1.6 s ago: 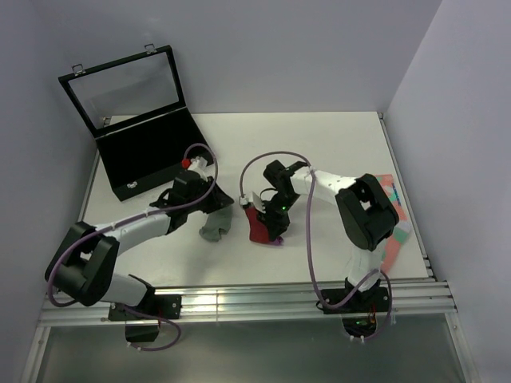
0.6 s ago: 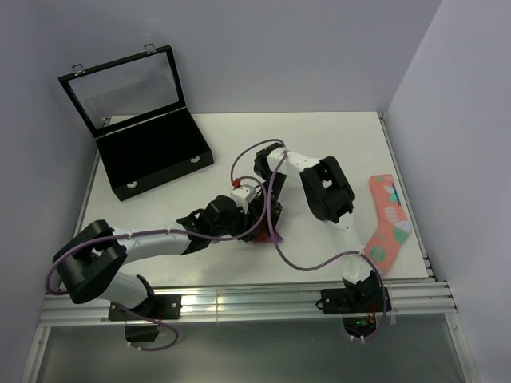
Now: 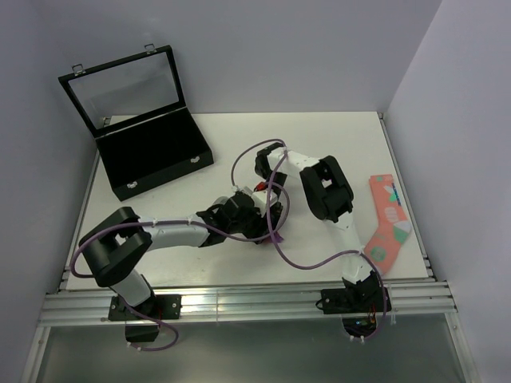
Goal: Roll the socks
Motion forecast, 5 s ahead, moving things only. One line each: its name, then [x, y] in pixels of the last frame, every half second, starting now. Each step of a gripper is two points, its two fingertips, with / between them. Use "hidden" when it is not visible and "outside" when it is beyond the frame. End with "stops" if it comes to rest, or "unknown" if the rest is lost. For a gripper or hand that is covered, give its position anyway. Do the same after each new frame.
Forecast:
red sock with purple tips: [263, 226] [263, 226] [264, 226] [267, 225] [270, 225] [270, 225] [270, 226] [272, 227] [276, 228] stops
robot's left gripper: [259, 223]/[270, 232] [259, 225]/[269, 234] [265, 230]/[269, 234] [270, 231]/[270, 231] [273, 230]/[273, 230] [273, 230]/[273, 230] [273, 230]/[273, 230] [274, 233]/[274, 233] [279, 235]/[279, 235] stops
robot's right gripper: [271, 235]/[271, 234] [271, 235]/[271, 234] [272, 235]/[273, 234] [274, 234]/[276, 231] [275, 212]/[280, 209] [269, 198]/[274, 195] [262, 203]/[268, 199] [269, 202]/[269, 202] [277, 201]/[277, 200] [279, 201]/[280, 200] [282, 197]/[286, 196]

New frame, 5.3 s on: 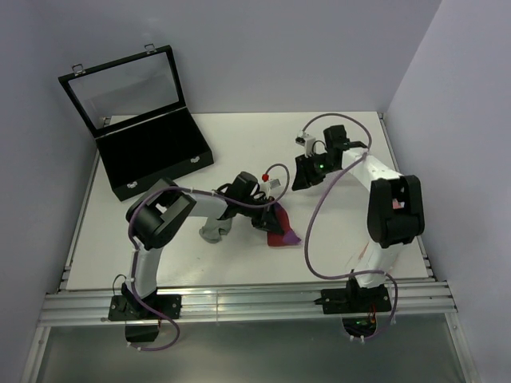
red sock with purple tips: [280, 227] [279, 226] [277, 226] [276, 225] [271, 225] [266, 226] [263, 224] [261, 223] [262, 223] [266, 222] [268, 223]
robot's left gripper: [280, 237]/[280, 237] [279, 235]/[279, 235] [276, 236]/[276, 236] [276, 236]/[276, 236] [274, 236]/[274, 236] [268, 233]/[269, 232] [262, 222]/[265, 222] [252, 213]/[257, 212] [240, 215]/[246, 213] [257, 215]/[258, 215] [257, 215]/[261, 214]
robot's right gripper: [292, 189]/[297, 186] [304, 219]/[307, 208] [294, 244]/[293, 228] [288, 249]/[284, 232] [282, 244]/[280, 231] [276, 239]/[274, 233] stops

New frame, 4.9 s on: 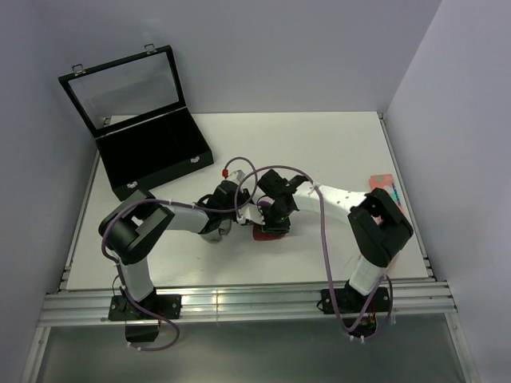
red sock with purple tips: [268, 223] [268, 224] [267, 225] [267, 226] [267, 226] [268, 226] [271, 227] [273, 230] [272, 227] [277, 231] [279, 232]
robot's left gripper: [259, 215]/[262, 214] [248, 218]/[255, 217] [238, 232]/[244, 232] [254, 221]/[264, 226] [253, 222]/[265, 232] [254, 224]/[266, 234] [259, 230]/[268, 238] [270, 238]/[270, 238] [272, 234]/[272, 234] [275, 239]/[276, 240] [277, 240]/[278, 240]
robot's right gripper: [274, 236]/[272, 230] [273, 235]/[272, 230] [273, 234]/[272, 230] [272, 235]/[271, 231] [272, 236]/[271, 232] [273, 235]/[272, 232] [274, 236]/[274, 233] [278, 239]/[279, 234] [274, 222]/[278, 218] [262, 197]/[267, 192] [268, 208]/[274, 202]

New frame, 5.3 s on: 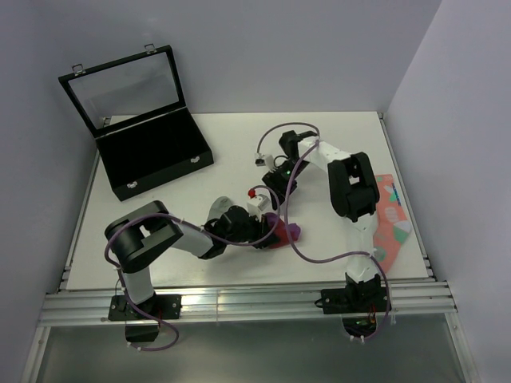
red sock with purple tips: [280, 232] [282, 232] [282, 232] [282, 231] [280, 230] [276, 229] [273, 229] [271, 230] [269, 229] [267, 227] [264, 225]
robot's left gripper: [278, 240]/[278, 240] [279, 240]/[279, 240] [279, 240]/[279, 240] [279, 238]/[280, 239] [275, 238]/[275, 238] [270, 238]/[270, 238] [268, 239]/[268, 239] [268, 239]/[268, 239] [265, 240]/[266, 240] [259, 235]/[263, 234] [241, 218]/[248, 217]
robot's right gripper: [274, 209]/[279, 204] [277, 221]/[281, 215] [279, 218]/[280, 217] [288, 208]/[288, 207] [294, 199]/[297, 197] [300, 219]/[303, 206] [290, 243]/[288, 224] [282, 247]/[278, 229] [277, 242]/[274, 230] [273, 237]/[271, 229] [272, 233]/[271, 226]

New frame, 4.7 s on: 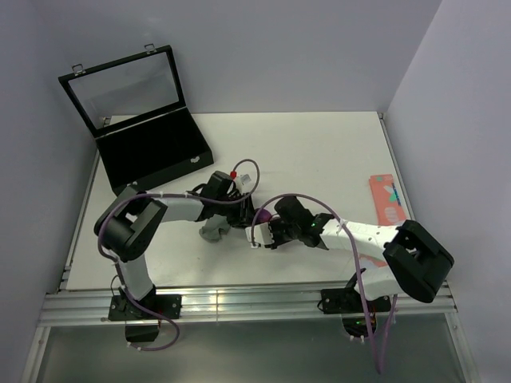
red sock with purple tips: [265, 225] [263, 224] [267, 221] [270, 221] [272, 221] [274, 222] [275, 222] [274, 221] [273, 221] [270, 219] [263, 214]
robot's left gripper: [255, 227]/[261, 226] [232, 219]/[239, 217] [236, 219]/[244, 220] [248, 211]/[258, 215] [251, 214]/[261, 218] [255, 231]/[267, 229] [258, 232]/[270, 226] [267, 228]/[275, 219] [270, 227]/[275, 217] [267, 227]/[272, 217] [260, 218]/[264, 209]
robot's right gripper: [272, 234]/[270, 226] [273, 233]/[271, 226] [275, 226]/[273, 221] [277, 223]/[275, 219] [277, 222]/[276, 219] [276, 225]/[276, 223] [276, 223]/[277, 222] [276, 222]/[278, 221] [276, 222]/[277, 222] [273, 222]/[274, 221] [265, 213]/[266, 212]

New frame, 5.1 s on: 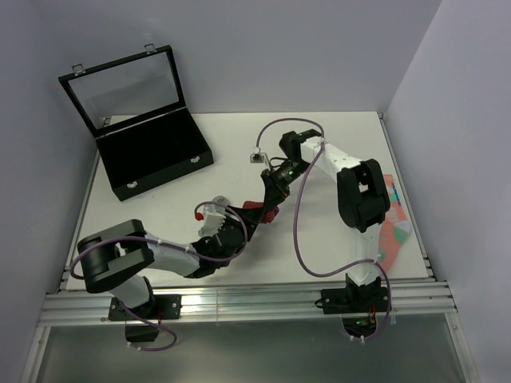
red sock with purple tips: [260, 212] [257, 208] [254, 205] [253, 206] [253, 206] [246, 205] [214, 177] [182, 143] [169, 130] [157, 139] [151, 152]
robot's left gripper: [258, 217]/[262, 207] [250, 209]/[254, 198] [248, 206]/[252, 195] [247, 201]/[251, 190] [248, 198]/[250, 191] [246, 200]/[249, 194] [212, 175]/[216, 167] [165, 141]/[168, 131] [155, 128]/[155, 116] [140, 147]/[137, 136] [144, 164]/[141, 154]
robot's right gripper: [263, 212]/[264, 210] [258, 207]/[259, 205] [257, 206]/[257, 204] [253, 209]/[253, 207] [252, 212]/[251, 210] [251, 213]/[252, 210] [258, 199]/[267, 186] [283, 177]/[299, 162] [316, 144]/[335, 131] [319, 141]/[339, 127] [317, 145]/[337, 131]

